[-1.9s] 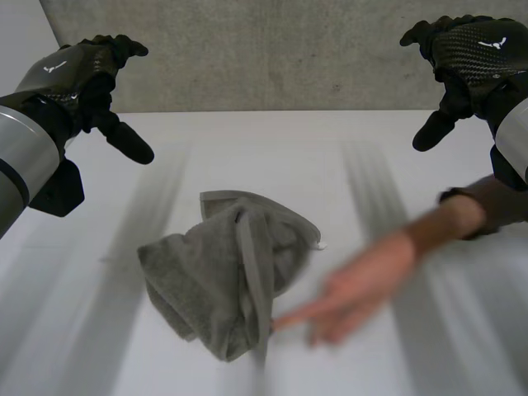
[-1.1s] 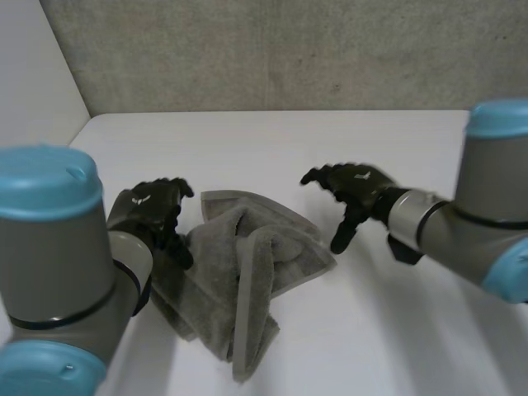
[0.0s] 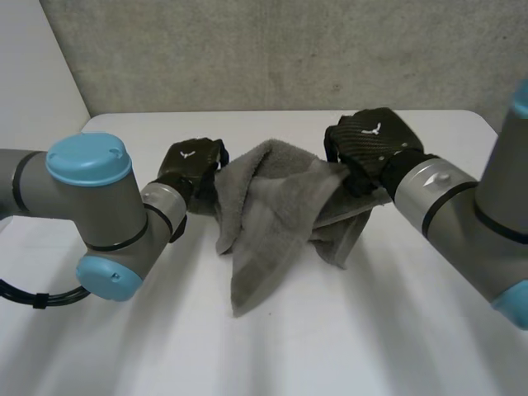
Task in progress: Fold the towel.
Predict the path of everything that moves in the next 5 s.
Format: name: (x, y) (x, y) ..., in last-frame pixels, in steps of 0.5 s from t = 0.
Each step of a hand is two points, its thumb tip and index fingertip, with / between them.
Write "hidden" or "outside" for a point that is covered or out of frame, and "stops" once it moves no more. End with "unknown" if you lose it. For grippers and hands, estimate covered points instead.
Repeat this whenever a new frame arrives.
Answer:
grey towel: (285, 209) (285, 223) (285, 226) (285, 225) (293, 221) (302, 218) (306, 215) (301, 215) (298, 216) (302, 218) (297, 213)
left robot hand: (210, 191)/(224, 163) (200, 222)/(215, 154) (187, 254)/(201, 186) (178, 257)/(189, 194) (200, 249)/(212, 190) (230, 239)/(244, 185) (242, 230)/(256, 178) (205, 226)/(218, 167) (212, 240)/(230, 172) (320, 256)/(341, 215) (267, 202)/(279, 169)
right robot hand: (350, 186)/(332, 162) (383, 214)/(358, 154) (294, 278)/(259, 211) (254, 279)/(225, 243) (304, 266)/(279, 226) (371, 253)/(349, 200) (397, 248)/(379, 199) (322, 247)/(306, 219) (304, 230)/(291, 187) (409, 220)/(401, 153) (408, 226)/(395, 161)

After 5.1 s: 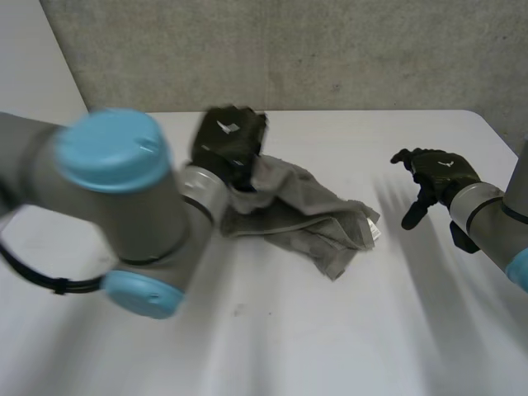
grey towel: (295, 212) (196, 227) (183, 243) (241, 78) (268, 141) (295, 203) (307, 211) (308, 211) (303, 202) (295, 143) (286, 72)
left robot hand: (250, 189)/(260, 154) (78, 152)/(87, 120) (87, 195)/(100, 171) (73, 31)/(82, 8) (134, 124)/(156, 71) (195, 217)/(230, 134) (200, 276)/(215, 206) (203, 265)/(213, 221) (190, 229)/(201, 200) (158, 137)/(168, 117) (123, 33)/(131, 21)
right robot hand: (406, 226)/(392, 162) (346, 245)/(323, 181) (304, 245)/(285, 205) (377, 21)/(363, 4) (400, 114)/(388, 92) (423, 206)/(413, 179) (441, 207)/(434, 183) (444, 205)/(437, 182) (457, 178)/(448, 152) (462, 111)/(452, 88) (463, 36)/(453, 16)

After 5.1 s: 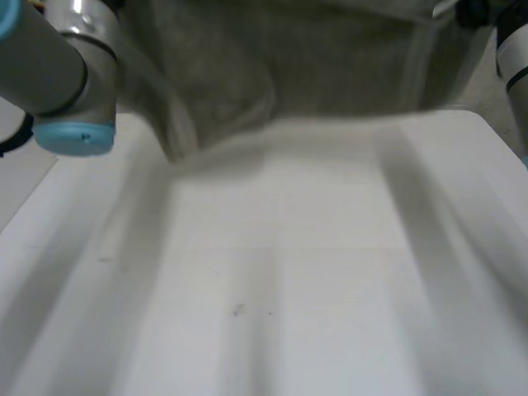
grey towel: (285, 58) (285, 145) (297, 222) (297, 228) (296, 230) (294, 231) (300, 230) (311, 229) (322, 229) (315, 226) (302, 218)
left robot hand: (116, 12)/(124, 2) (155, 181)/(169, 146) (172, 268)/(193, 218) (164, 288)/(185, 235) (152, 282)/(171, 241) (150, 283)/(169, 246) (149, 271)/(168, 236) (139, 245)/(156, 213) (129, 219)/(144, 190) (138, 197)/(151, 175) (129, 196)/(141, 176)
right robot hand: (464, 21)/(454, 2) (427, 163)/(409, 136) (459, 218)/(445, 199) (455, 226)/(441, 208) (453, 231)/(439, 212) (450, 235)/(436, 216) (442, 238)/(423, 205) (431, 240)/(404, 184) (420, 242)/(385, 164) (319, 277)/(300, 219) (385, 263)/(380, 235)

